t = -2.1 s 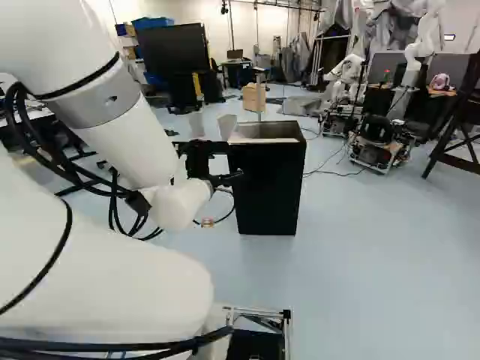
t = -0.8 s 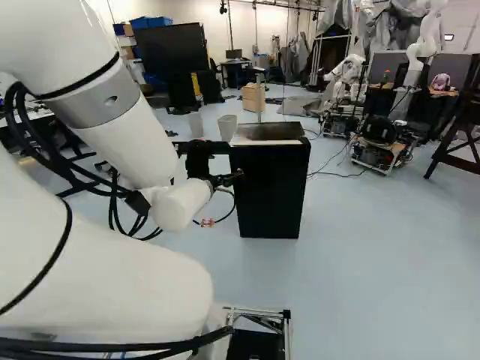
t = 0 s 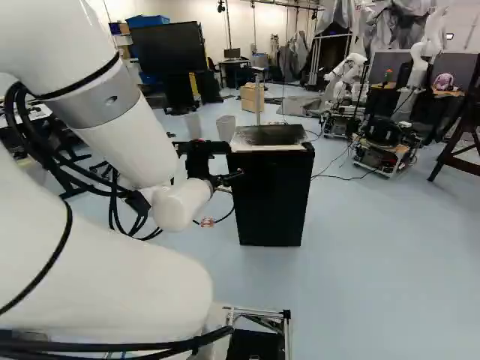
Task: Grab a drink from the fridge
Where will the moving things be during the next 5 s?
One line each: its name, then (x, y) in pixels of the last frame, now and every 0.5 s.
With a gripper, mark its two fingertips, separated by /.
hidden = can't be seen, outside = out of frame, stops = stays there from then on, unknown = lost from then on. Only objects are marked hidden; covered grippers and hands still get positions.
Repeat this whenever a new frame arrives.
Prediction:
black gripper with orange fingertips: (240, 170)/(201, 160) (238, 169)/(201, 159) (237, 167)/(200, 158) (234, 165)/(200, 157) (233, 164)/(201, 155) (232, 160)/(203, 150) (229, 159)/(203, 147) (226, 161)/(201, 148) (224, 164)/(201, 151) (222, 165)/(202, 152) (222, 168)/(205, 154)

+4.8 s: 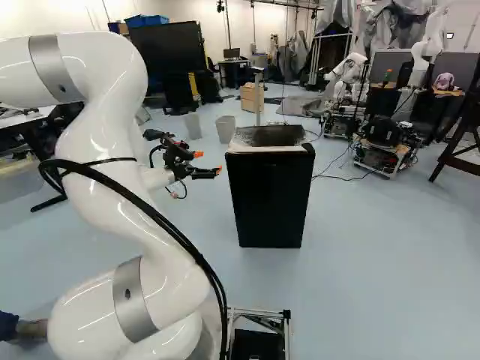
black mini fridge door: (270, 198) (270, 198) (270, 198) (270, 198) (270, 198) (270, 198) (270, 198) (270, 198) (270, 200) (270, 204) (271, 208)
black gripper with orange fingertips: (221, 167)/(203, 154) (224, 169)/(208, 155) (227, 170)/(212, 155) (229, 169)/(214, 156) (231, 168)/(216, 156) (232, 168)/(218, 156) (234, 167)/(220, 155) (238, 167)/(224, 155) (241, 169)/(227, 156) (243, 172)/(229, 160) (245, 175)/(231, 163)

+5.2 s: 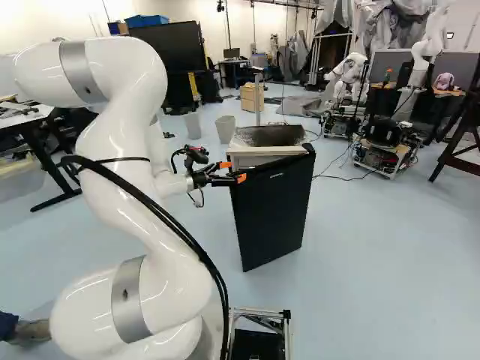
black mini fridge door: (271, 209) (271, 210) (272, 212) (276, 215) (282, 220) (288, 223) (294, 226) (300, 228) (310, 229) (321, 230) (331, 230)
black gripper with orange fingertips: (246, 176)/(232, 164) (248, 182)/(232, 171) (251, 189)/(233, 178) (258, 198)/(239, 186) (266, 209)/(247, 196) (281, 217)/(264, 200) (296, 226)/(281, 204) (311, 234)/(300, 207) (327, 238)/(319, 209) (343, 241)/(338, 209) (359, 241)/(359, 208)

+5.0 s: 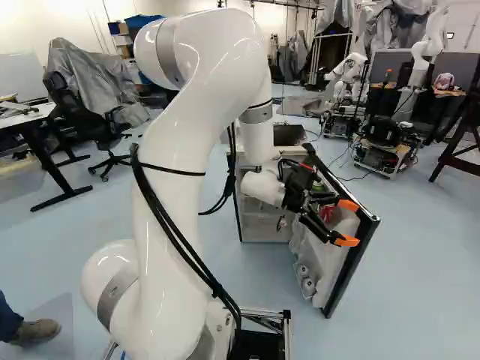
black gripper with orange fingertips: (359, 241)/(359, 208) (361, 244)/(360, 209) (353, 233)/(342, 203) (340, 221)/(319, 197) (324, 207)/(298, 189) (310, 194)/(281, 183) (295, 182)/(265, 177) (283, 175)/(250, 173) (275, 170)/(240, 171) (271, 169)/(237, 170) (272, 172)/(239, 174)

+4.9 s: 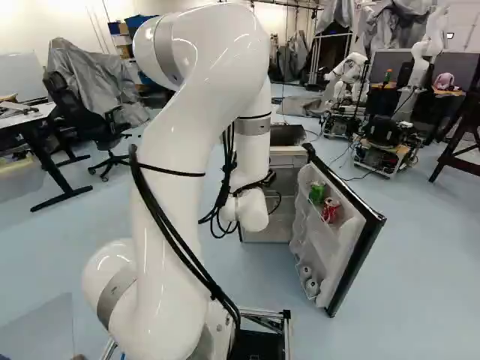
black gripper with orange fingertips: (271, 171)/(239, 173) (272, 178)/(241, 179) (273, 184)/(244, 184) (273, 189)/(246, 189) (273, 191)/(247, 191) (274, 191)/(249, 191) (274, 190)/(250, 190) (275, 187)/(251, 187) (274, 184)/(251, 184) stops

